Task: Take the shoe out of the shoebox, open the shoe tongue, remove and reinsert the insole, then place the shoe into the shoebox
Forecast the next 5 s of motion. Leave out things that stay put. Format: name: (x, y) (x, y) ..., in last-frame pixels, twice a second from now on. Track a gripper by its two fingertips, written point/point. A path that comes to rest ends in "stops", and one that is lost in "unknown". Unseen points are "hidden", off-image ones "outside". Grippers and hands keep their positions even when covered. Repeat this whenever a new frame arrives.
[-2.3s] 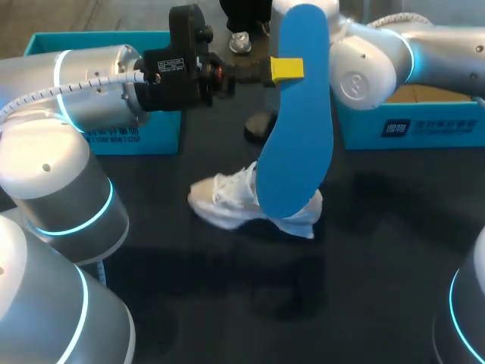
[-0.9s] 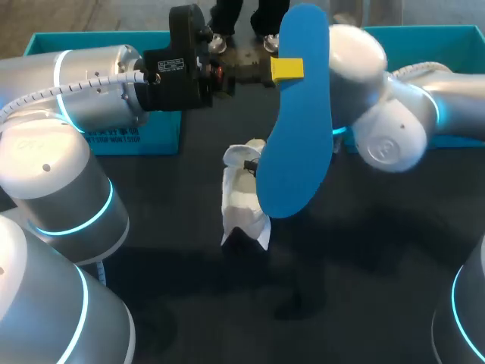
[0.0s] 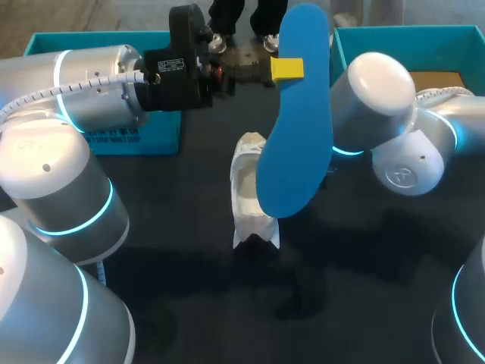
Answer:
robot's right gripper: (270, 201)/(272, 202) (269, 204)/(271, 204) (252, 189)/(276, 194) (253, 186)/(287, 193) (257, 181)/(291, 190) (265, 139)/(295, 158) (290, 110)/(308, 136) (315, 92)/(321, 121) (319, 84)/(321, 113) stops

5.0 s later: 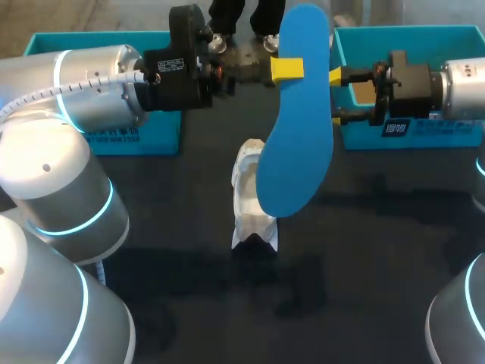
black and blue insole: (299, 118) (293, 103) (287, 90) (277, 86) (269, 84) (265, 92) (258, 106) (252, 111) (257, 115) (269, 120) (282, 124)
robot's left gripper: (302, 68)/(302, 68) (291, 61)/(290, 62) (279, 69)/(278, 71) (268, 71)/(268, 73) (267, 67)/(267, 69) (259, 84)/(259, 86) (253, 105)/(253, 107) (249, 117)/(248, 118) (254, 133)/(253, 134) (270, 138)/(270, 139) (284, 138)/(284, 139)
robot's right gripper: (319, 84)/(321, 113) (319, 84)/(321, 113) (319, 84)/(321, 113) (319, 84)/(321, 113) (319, 84)/(321, 113) (319, 84)/(321, 113) (319, 84)/(321, 113) (318, 85)/(319, 114) (305, 83)/(306, 115) (288, 94)/(289, 116) (283, 102)/(283, 114)

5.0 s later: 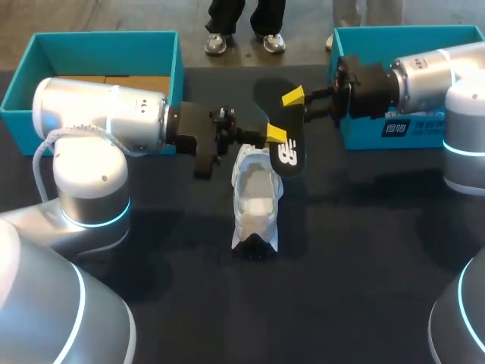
black and blue insole: (282, 124) (283, 118) (283, 122) (280, 127) (277, 132) (273, 132) (270, 130) (267, 130) (267, 130) (269, 130) (271, 130)
robot's left gripper: (284, 138)/(284, 139) (284, 137)/(283, 141) (267, 122)/(255, 146) (254, 103)/(230, 138) (256, 87)/(221, 118) (260, 83)/(216, 104) (270, 80)/(222, 91) (279, 82)/(231, 87) (281, 83)/(232, 88) (277, 85)/(230, 95) (259, 82)/(215, 98)
robot's right gripper: (283, 102)/(283, 114) (284, 108)/(284, 109) (286, 114)/(286, 115) (282, 119)/(282, 120) (277, 124)/(277, 126) (274, 125)/(274, 126) stops

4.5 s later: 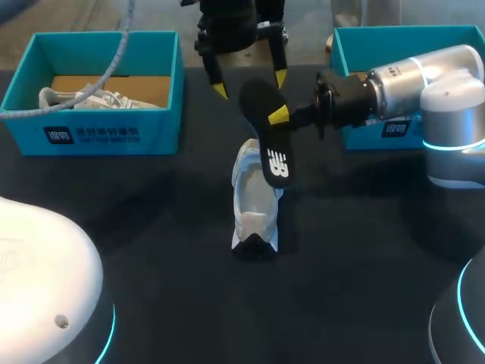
black and blue insole: (269, 130) (271, 130) (274, 129) (276, 127) (277, 124) (274, 125) (265, 129) (260, 128) (260, 129) (260, 127) (259, 134)
robot's left gripper: (277, 85)/(230, 95) (259, 82)/(215, 98) (244, 80)/(206, 102) (240, 79)/(213, 109) (244, 80)/(229, 115) (245, 82)/(242, 117) (254, 82)/(255, 116) (264, 92)/(265, 105) (264, 100)/(264, 112) (263, 106)/(263, 109) (262, 111)/(262, 113)
robot's right gripper: (269, 123)/(269, 124) (271, 122)/(271, 123) (274, 120)/(274, 121) (275, 117)/(275, 119) (277, 115)/(278, 117) (276, 115)/(276, 116) (265, 120)/(265, 121) (260, 120)/(260, 122) (261, 119)/(261, 120) (261, 119)/(262, 120) (264, 115)/(265, 126)

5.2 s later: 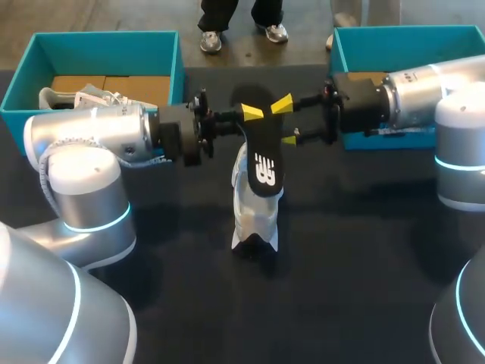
black and blue insole: (259, 138) (258, 154) (256, 163) (255, 167) (255, 167) (255, 167) (255, 167) (247, 173) (235, 177) (232, 180) (230, 182)
robot's left gripper: (262, 115)/(262, 118) (260, 131)/(261, 133) (257, 144)/(257, 147) (257, 145)/(258, 148) (257, 145)/(258, 148) (257, 145)/(258, 148) (257, 145)/(258, 148) (249, 154)/(250, 157) (240, 162)/(240, 164) (235, 163)/(236, 166) (238, 171)/(239, 173)
robot's right gripper: (271, 113)/(274, 133) (295, 116)/(300, 149) (307, 126)/(312, 159) (307, 127)/(312, 160) (306, 127)/(312, 160) (306, 127)/(312, 160) (306, 128)/(312, 160) (299, 148)/(313, 168) (297, 175)/(315, 191) (296, 176)/(314, 193) (290, 190)/(313, 196)

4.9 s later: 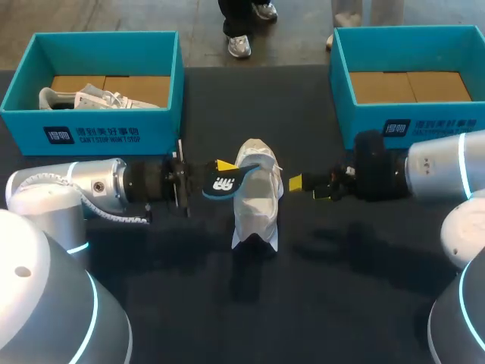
black and blue insole: (229, 182) (234, 182) (238, 182) (243, 182) (246, 187) (246, 190) (246, 192) (247, 193) (248, 196) stops
robot's left gripper: (238, 170)/(238, 173) (241, 172)/(242, 175) (247, 175)/(248, 178) (250, 181)/(251, 183) (253, 185)/(254, 188) (254, 187)/(254, 189) (254, 190)/(254, 192) (256, 190)/(256, 193) (257, 192)/(257, 195) stops
robot's right gripper: (292, 185)/(314, 192) (280, 209)/(303, 211) (273, 211)/(297, 212) (281, 222)/(304, 218) (287, 222)/(311, 219) (287, 223)/(311, 218) (291, 225)/(312, 216) (292, 229)/(312, 220) (292, 230)/(312, 222) (290, 232)/(309, 222) (284, 226)/(303, 216)

